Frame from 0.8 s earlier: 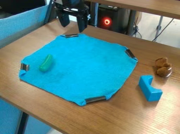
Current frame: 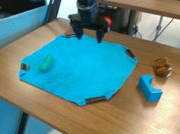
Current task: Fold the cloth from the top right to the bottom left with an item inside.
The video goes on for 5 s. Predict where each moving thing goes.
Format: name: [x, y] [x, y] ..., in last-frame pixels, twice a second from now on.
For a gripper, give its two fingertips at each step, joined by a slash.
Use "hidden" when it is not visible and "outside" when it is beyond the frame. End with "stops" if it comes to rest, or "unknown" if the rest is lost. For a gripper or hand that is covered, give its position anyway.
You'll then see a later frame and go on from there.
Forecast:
blue cloth with black clips: [79, 67] [79, 67] [79, 67] [79, 67] [79, 67] [79, 68] [76, 68] [73, 69] [69, 69] [59, 65] [55, 68]
black robot gripper: [79, 39]/[99, 43] [101, 43]/[122, 44] [117, 47]/[138, 46] [127, 51]/[146, 50] [130, 56]/[144, 54] [128, 58]/[137, 57] [111, 55]/[118, 54] [93, 51]/[98, 51] [67, 52]/[70, 51] [39, 45]/[42, 45] [19, 51]/[29, 50]

